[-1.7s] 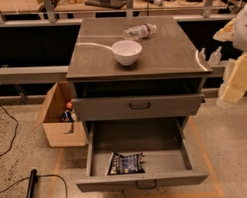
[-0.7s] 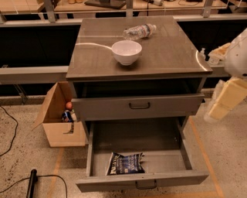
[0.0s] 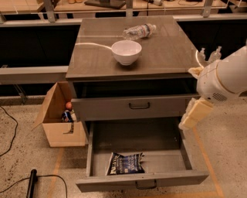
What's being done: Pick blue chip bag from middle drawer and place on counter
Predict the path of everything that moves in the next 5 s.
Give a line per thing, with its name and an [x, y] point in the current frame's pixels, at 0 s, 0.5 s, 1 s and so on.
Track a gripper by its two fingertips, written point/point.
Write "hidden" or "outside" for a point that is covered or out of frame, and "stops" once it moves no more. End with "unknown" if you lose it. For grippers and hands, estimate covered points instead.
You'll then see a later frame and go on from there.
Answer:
robot gripper: [189, 71]/[182, 127] [181, 82]/[174, 136] [174, 93]/[167, 144] [166, 100]/[158, 146] [159, 107]/[152, 149] [155, 117]/[148, 158] [151, 124]/[144, 164] [146, 129]/[140, 167] [140, 128]/[134, 164] [135, 126]/[130, 162] [131, 127]/[127, 164]

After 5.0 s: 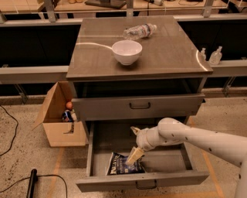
blue chip bag: [125, 164] [125, 164] [125, 164] [125, 164] [125, 164] [125, 164] [125, 163] [126, 160] [130, 155] [134, 151] [144, 146]
robot gripper: [131, 127]/[127, 164] [129, 129]/[126, 165] [128, 131]/[125, 167] [128, 133]/[125, 169] [126, 137]/[124, 170] [123, 143]/[122, 168] [121, 150]/[121, 162] [122, 151]/[122, 157] [126, 147]/[125, 152] [131, 143]/[130, 147] [140, 138]/[140, 142]

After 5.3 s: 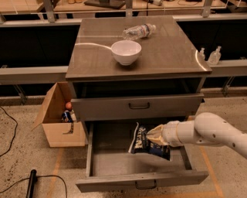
blue chip bag: [151, 142] [162, 130] [173, 118] [183, 102] [189, 79] [181, 57] [173, 43] [169, 50] [165, 57] stops
robot gripper: [147, 133]/[147, 137] [159, 120]/[158, 124] [170, 107]/[169, 111] [179, 90]/[178, 94] [186, 65]/[185, 69] [180, 43]/[179, 47] [173, 28]/[171, 33] [173, 21]/[168, 40] [174, 15]/[164, 47] [192, 9]/[173, 50] [223, 5]/[191, 46]

